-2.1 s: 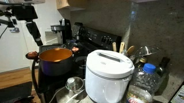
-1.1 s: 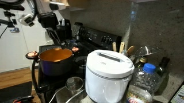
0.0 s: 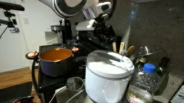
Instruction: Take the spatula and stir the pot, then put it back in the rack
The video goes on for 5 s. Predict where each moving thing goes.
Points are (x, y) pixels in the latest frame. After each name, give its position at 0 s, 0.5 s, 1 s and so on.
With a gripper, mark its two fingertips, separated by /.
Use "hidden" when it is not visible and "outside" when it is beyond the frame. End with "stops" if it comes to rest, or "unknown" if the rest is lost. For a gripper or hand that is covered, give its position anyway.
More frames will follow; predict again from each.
wooden spatula: (119, 58) (119, 58) (119, 58) (119, 58) (119, 58) (119, 58) (118, 58) (118, 57) (117, 53) (116, 50) (116, 46)
gripper: (112, 43)/(102, 41) (119, 47)/(108, 46) (119, 48)/(109, 46) (122, 49)/(112, 48) (127, 46)/(117, 45) (128, 47)/(120, 46) (126, 46)/(123, 46) (126, 44)/(122, 44) (125, 38)/(121, 38) (119, 35)/(115, 35) (118, 30)/(115, 30)

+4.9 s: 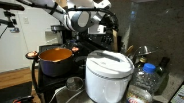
wooden spatula: (116, 47) (115, 41) (112, 36) (109, 34) (103, 31) (94, 27) (81, 25) (75, 24) (73, 25) (69, 30) (61, 36)
gripper: (118, 31)/(114, 31) (118, 21)/(114, 22) (114, 16)/(111, 17) (110, 15)/(107, 16) (107, 13)/(103, 14) (96, 8)/(93, 8) (87, 6)/(84, 6) (83, 5)/(80, 4) (83, 5)/(80, 4) (79, 11)/(76, 10) (73, 19)/(70, 18)

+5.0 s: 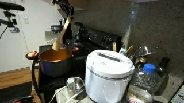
wooden spatula: (61, 36) (54, 47) (58, 46) (62, 45) (59, 46) (58, 50) (60, 50) (57, 50) (54, 49) (59, 49) (65, 48)
gripper: (73, 19)/(70, 18) (67, 31)/(64, 29) (70, 36)/(68, 35) (75, 29)/(73, 28) (70, 31)/(68, 29) (70, 36)/(68, 35) (74, 32)/(72, 31) (71, 29)/(69, 28) (67, 33)/(65, 32) (71, 35)/(69, 34) (75, 30)/(72, 30)

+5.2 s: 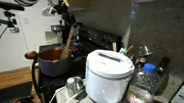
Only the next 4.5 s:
wooden spatula: (67, 46) (73, 36) (85, 32) (97, 30) (100, 34) (105, 32) (112, 31) (114, 39) (116, 47) (115, 55)
gripper: (76, 27)/(74, 27) (81, 16)/(79, 16) (90, 7)/(87, 7) (100, 9)/(97, 10) (102, 12)/(99, 13) (107, 9)/(104, 11) (111, 7)/(108, 8) (114, 16)/(112, 17) (116, 27)/(113, 27) (117, 33)/(113, 33)

